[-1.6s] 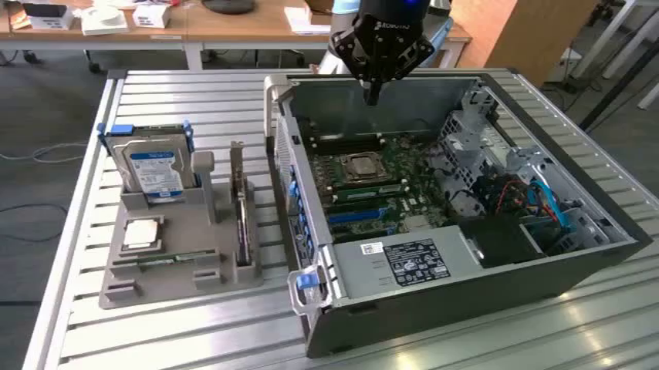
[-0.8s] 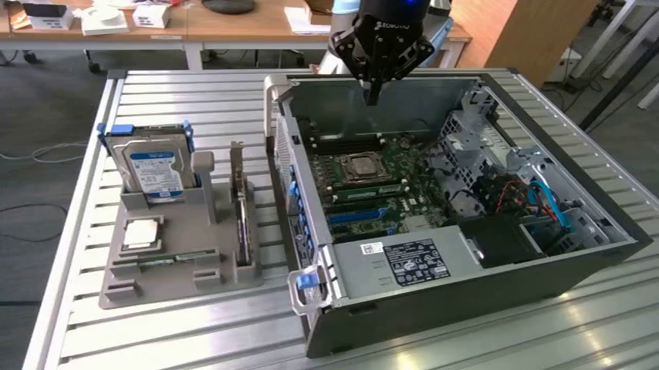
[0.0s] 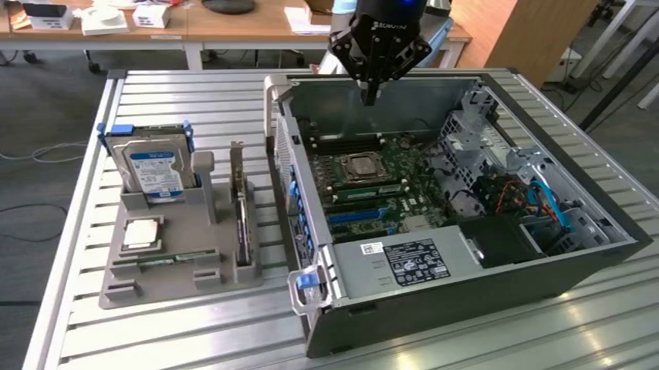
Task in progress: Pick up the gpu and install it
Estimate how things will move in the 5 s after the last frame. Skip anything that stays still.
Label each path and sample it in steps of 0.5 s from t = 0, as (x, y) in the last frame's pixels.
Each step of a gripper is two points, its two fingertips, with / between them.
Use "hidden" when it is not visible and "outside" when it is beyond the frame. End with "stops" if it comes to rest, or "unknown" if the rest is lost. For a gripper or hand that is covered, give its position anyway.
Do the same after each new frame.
gripper: (367, 102)/(367, 102) (361, 102)/(360, 102) (350, 103)/(350, 103) (337, 104)/(337, 104) (324, 104)/(323, 104) (309, 105)/(309, 105) (293, 106)/(293, 106) (279, 107)/(278, 107) (267, 108)/(266, 108) (255, 109)/(255, 109) (245, 110)/(244, 110)

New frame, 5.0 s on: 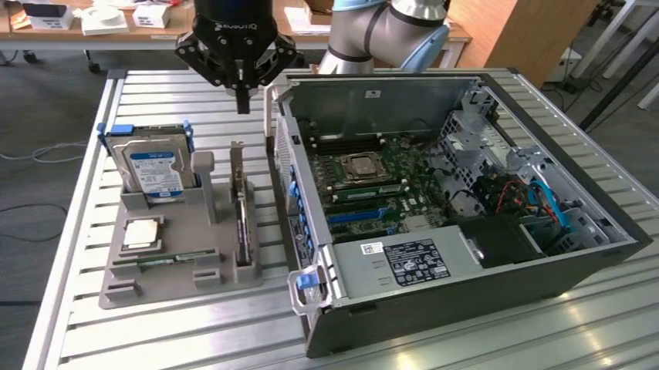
gripper: (245, 110)/(244, 110) (243, 110)/(243, 110) (243, 113)/(242, 113) (242, 119)/(242, 119) (241, 126)/(241, 126) (241, 131)/(240, 131) (240, 132)/(240, 132) (240, 132)/(240, 132) (240, 132)/(240, 132) (243, 132)/(237, 132) (251, 132)/(229, 132)

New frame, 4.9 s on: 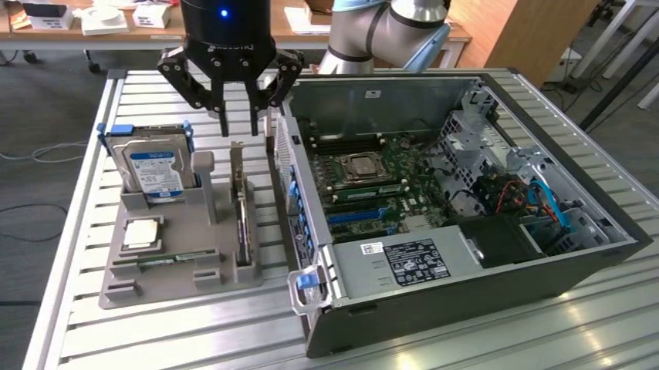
gripper: (249, 132)/(231, 132) (256, 131)/(223, 132) (257, 133)/(224, 134) (257, 139)/(224, 140) (257, 145)/(225, 146) (257, 150)/(226, 151) (257, 152)/(226, 153) (257, 157)/(226, 158) (257, 160)/(225, 162) (257, 167)/(226, 168) (258, 172)/(227, 173)

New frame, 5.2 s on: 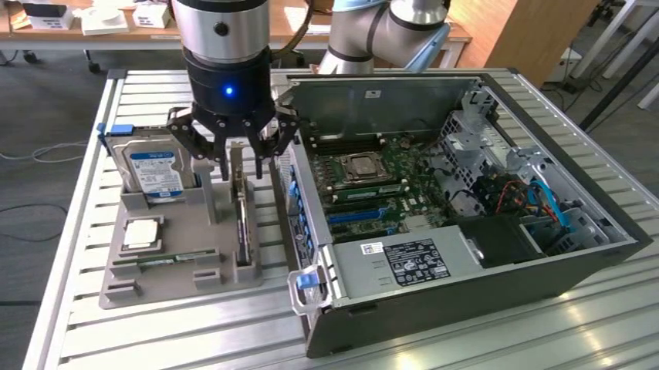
gripper: (258, 174)/(227, 175) (258, 179)/(228, 180) (258, 183)/(228, 185) (258, 186)/(229, 188) (257, 187)/(228, 189) (257, 190)/(227, 192) (257, 194)/(228, 196) (257, 199)/(228, 200) (257, 200)/(228, 202) stops

